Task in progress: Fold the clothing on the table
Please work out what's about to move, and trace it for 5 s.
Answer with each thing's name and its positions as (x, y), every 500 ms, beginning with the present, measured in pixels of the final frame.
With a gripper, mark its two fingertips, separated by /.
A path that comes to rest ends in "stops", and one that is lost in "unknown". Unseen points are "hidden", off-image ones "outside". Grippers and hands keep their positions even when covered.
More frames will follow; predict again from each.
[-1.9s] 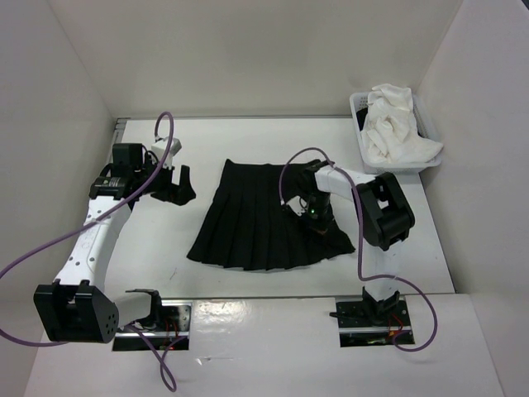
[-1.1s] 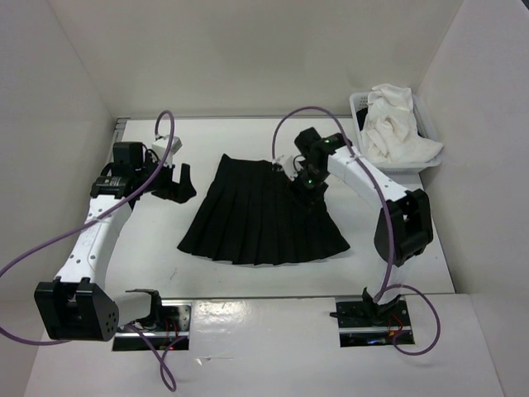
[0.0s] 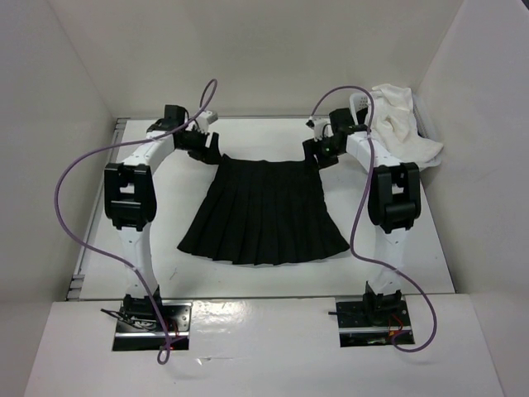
black pleated skirt: (263, 215) (263, 215) (263, 215) (263, 215) (262, 216) (264, 228) (268, 243) stops
robot's left gripper: (210, 156)/(223, 162) (163, 154)/(185, 155) (145, 176)/(172, 176) (142, 180)/(170, 180) (142, 180)/(170, 180) (143, 180)/(170, 180) (168, 184)/(191, 187) (204, 184)/(216, 188) (209, 187)/(218, 190) (216, 190)/(218, 190) (219, 196)/(219, 196)
robot's right gripper: (304, 173)/(316, 168) (263, 188)/(282, 176) (268, 183)/(291, 177) (264, 182)/(287, 177) (257, 187)/(279, 179) (259, 210)/(280, 198) (261, 195)/(283, 181) (313, 161)/(337, 155) (309, 169)/(332, 162) (310, 168)/(331, 162) (315, 165)/(330, 161)

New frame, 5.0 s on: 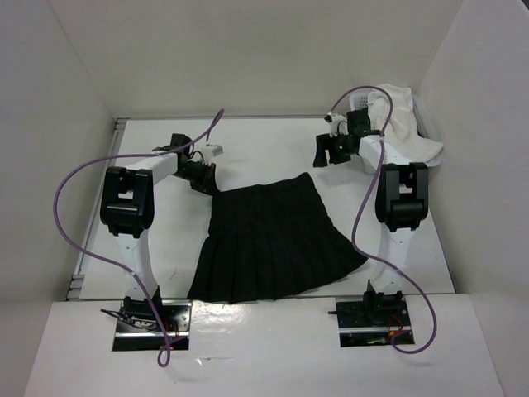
black pleated skirt: (270, 245) (272, 245) (272, 245) (272, 245) (272, 245) (271, 239) (268, 206) (266, 185) (261, 220) (265, 231) (264, 199)
robot's left gripper: (219, 196)/(219, 196) (222, 196)/(222, 196) (222, 197)/(222, 197) (222, 197)/(222, 197) (222, 198)/(222, 198) (223, 185)/(223, 185) (221, 151)/(221, 151) (213, 135)/(213, 135) (209, 171)/(209, 171) (208, 175)/(208, 175) (208, 152)/(208, 152)
robot's right gripper: (314, 165)/(329, 162) (310, 174)/(320, 172) (309, 176)/(317, 174) (307, 176)/(313, 175) (305, 180)/(308, 179) (306, 177)/(306, 177) (312, 142)/(312, 142) (316, 123)/(316, 123) (317, 165)/(317, 165) (320, 167)/(320, 167) (316, 138)/(316, 138)

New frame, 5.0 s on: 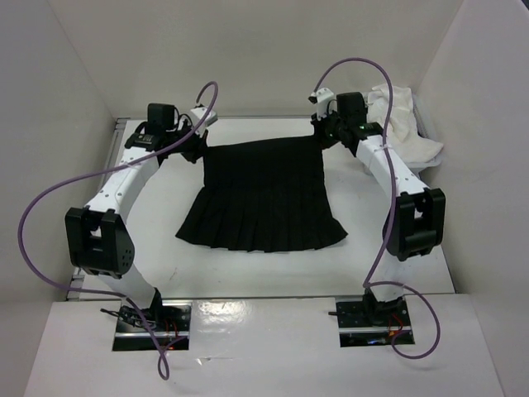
black pleated skirt: (264, 198) (261, 234) (263, 259) (263, 260) (263, 260) (263, 260) (260, 264) (255, 272) stops
robot's left gripper: (208, 152)/(208, 152) (194, 190)/(195, 190) (176, 220)/(176, 220) (174, 216)/(174, 216) (153, 188)/(176, 203) (135, 189)/(167, 195) stops
robot's right gripper: (316, 138)/(316, 138) (312, 178)/(312, 178) (304, 255)/(304, 253) (295, 286)/(292, 270) (271, 259)/(277, 235) (267, 259)/(274, 238) (270, 249)/(270, 248) (265, 269)/(265, 268) (271, 298)/(269, 284) (274, 285)/(273, 268) (273, 291)/(275, 276)

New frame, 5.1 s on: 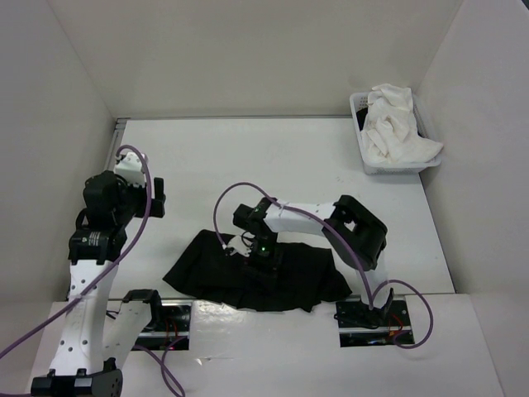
black pleated skirt: (255, 274) (255, 245) (256, 217) (256, 198) (256, 198) (256, 198) (255, 201) (254, 205) (252, 208) (249, 212) (246, 214)
robot's left gripper: (132, 190)/(164, 195) (132, 190)/(163, 195) (132, 190)/(164, 195) (152, 179)/(178, 188) (189, 167)/(202, 180) (199, 169)/(211, 183) (204, 162)/(215, 174) (213, 178)/(217, 184) (202, 199)/(202, 199) (194, 207)/(194, 207) (193, 210)/(193, 210)
robot's right gripper: (271, 290)/(276, 275) (270, 242)/(280, 227) (267, 213)/(276, 197) (269, 203)/(280, 178) (306, 212)/(323, 192) (307, 209)/(325, 189) (307, 210)/(325, 189) (307, 210)/(325, 189) (309, 205)/(330, 189) (318, 178)/(338, 167) (311, 185)/(327, 179)

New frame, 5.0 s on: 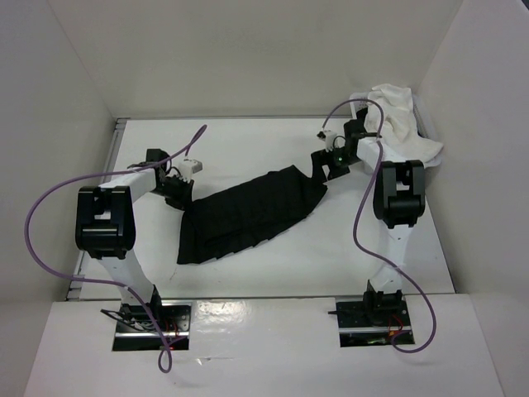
black pleated skirt: (246, 214) (246, 214) (246, 214) (245, 215) (250, 214) (249, 213) (243, 217) (236, 224) (228, 231) (224, 236) (223, 236)
robot's left gripper: (193, 210)/(193, 210) (193, 210)/(193, 210) (193, 210)/(193, 210) (193, 210)/(193, 210) (200, 211)/(200, 211) (208, 220)/(208, 220) (204, 223)/(204, 223) (197, 222)/(197, 222) stops
robot's right gripper: (311, 185)/(326, 179) (304, 191)/(316, 187) (293, 196)/(302, 193) (296, 201)/(297, 201) (301, 198)/(301, 198) (287, 178)/(287, 178) (268, 177)/(268, 177) (255, 188)/(255, 188) (226, 202)/(226, 202) (219, 225)/(219, 225) (211, 236)/(212, 233)

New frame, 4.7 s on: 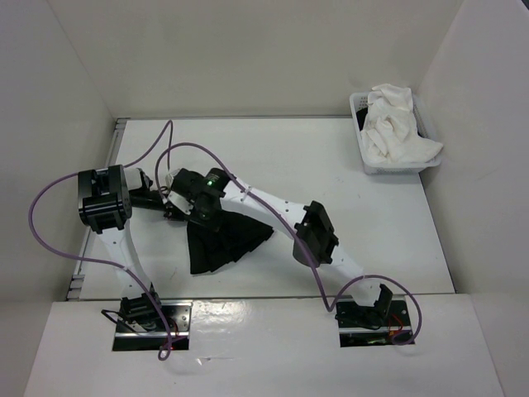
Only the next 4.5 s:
robot's left gripper: (196, 220)/(196, 220) (196, 220)/(196, 220) (196, 220)/(196, 220) (190, 218)/(191, 217) (168, 214)/(173, 213) (142, 183)/(157, 189) (144, 182)/(167, 189) (124, 195)/(153, 199) (118, 196)/(150, 199) (117, 196)/(149, 199)
robot's right gripper: (216, 230)/(216, 230) (205, 239)/(209, 229) (199, 250)/(203, 236) (203, 269)/(204, 254) (251, 221)/(256, 204) (322, 191)/(345, 176) (357, 188)/(387, 182) (366, 187)/(397, 185) (380, 188)/(413, 186) (377, 189)/(410, 186)

